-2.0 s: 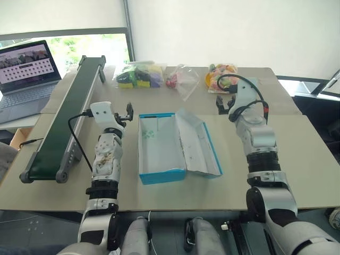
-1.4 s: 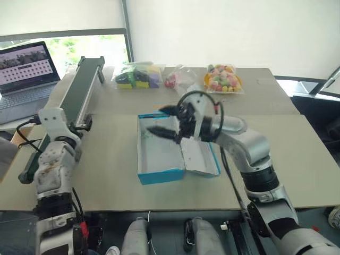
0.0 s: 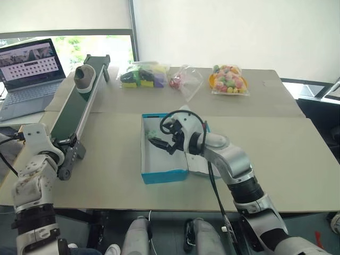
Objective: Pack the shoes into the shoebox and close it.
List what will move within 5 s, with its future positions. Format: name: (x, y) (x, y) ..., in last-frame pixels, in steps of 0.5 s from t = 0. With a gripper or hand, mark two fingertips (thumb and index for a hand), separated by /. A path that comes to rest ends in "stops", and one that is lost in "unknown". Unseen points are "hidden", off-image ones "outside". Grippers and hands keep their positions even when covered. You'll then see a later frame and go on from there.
grey shoe with white sole: (84, 79) (76, 95) (68, 112) (67, 122) (98, 113) (129, 103) (136, 103) (135, 100) (133, 100) (160, 116) (166, 143)
left gripper: (45, 134)/(74, 133) (46, 134)/(74, 133) (46, 133)/(74, 132) (54, 132)/(79, 131) (88, 122)/(108, 122) (122, 113)/(138, 114) (130, 113)/(144, 114) (130, 111)/(144, 112) (128, 113)/(151, 118) (133, 135)/(149, 147) (136, 139)/(152, 152)
right gripper: (148, 139)/(162, 125) (148, 139)/(162, 125) (147, 138)/(162, 125) (147, 134)/(161, 122) (146, 119)/(157, 112) (145, 104)/(152, 101) (144, 103)/(151, 101) (144, 100)/(150, 99) (142, 99)/(147, 99) (169, 114)/(173, 112) (173, 138)/(176, 135)

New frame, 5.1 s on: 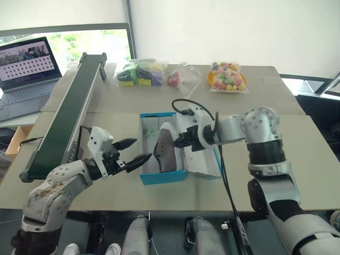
grey shoe with white sole: hidden hidden hidden (62, 58) (90, 61) (85, 74) (78, 88) (70, 106) (70, 110) (79, 102) (88, 95)
blue shoebox with hinged lid: (177, 147) (184, 145) (181, 146) stops
left gripper: (137, 139)/(152, 153) (138, 139)/(154, 152) (90, 123)/(113, 125) (58, 130)/(86, 128) (55, 133)/(83, 132) (53, 134)/(81, 133) (49, 135)/(77, 133) (48, 136)/(76, 135) (54, 132)/(77, 130) (68, 123)/(85, 121) (81, 114)/(92, 112)
right gripper: (173, 143)/(176, 140) (169, 145)/(172, 141) (163, 121)/(174, 113) (153, 148)/(167, 130) (147, 149)/(160, 129) (146, 151)/(158, 131) (146, 152)/(158, 133) (146, 152)/(158, 133) (146, 146)/(159, 130) (147, 136)/(161, 125) (147, 126)/(162, 120)
human hand: outside outside outside (60, 60)/(69, 56) (68, 51)/(76, 46) outside outside outside outside outside outside

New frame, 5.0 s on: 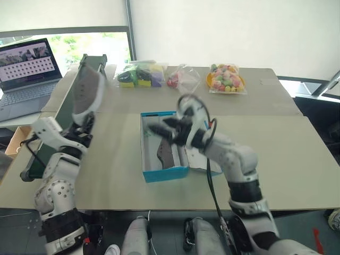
grey shoe with white sole: (88, 95) (147, 104) (148, 104) (153, 105) (156, 101) (159, 97) (158, 131) (152, 148) (150, 147) (155, 147) (155, 147)
left gripper: (81, 114)/(92, 112) (134, 122)/(145, 122) (134, 122)/(146, 123) (137, 123)/(149, 124) (138, 124)/(153, 128) (139, 126)/(156, 133) (137, 132)/(154, 141) (137, 138)/(154, 148) (137, 137)/(154, 148) (140, 137)/(156, 148) (123, 136)/(138, 147)
right gripper: (147, 126)/(162, 120) (151, 95)/(160, 105) (150, 99)/(159, 108) (151, 108)/(159, 116) (156, 102)/(163, 108) (161, 97)/(166, 99) (160, 125)/(165, 122) (153, 144)/(156, 133) (147, 143)/(155, 132) (161, 112)/(166, 108) (210, 160)/(216, 159)

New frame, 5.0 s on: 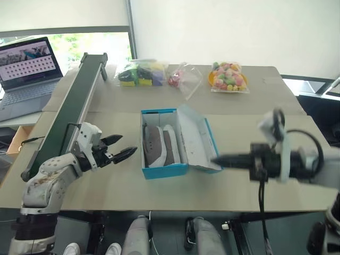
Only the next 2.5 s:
blue shoebox with hinged lid: (178, 143) (178, 143) (179, 139) (180, 133) (163, 140) (166, 141)
left gripper: (123, 136)/(138, 147) (125, 131)/(139, 143) (127, 126)/(141, 139) (127, 127)/(141, 140) (123, 128)/(138, 141) (116, 131)/(132, 143)
right gripper: (210, 160)/(216, 159) (202, 181)/(207, 179) (211, 160)/(216, 157) (213, 133)/(219, 130) (152, 125)/(158, 123) (148, 130)/(152, 128)

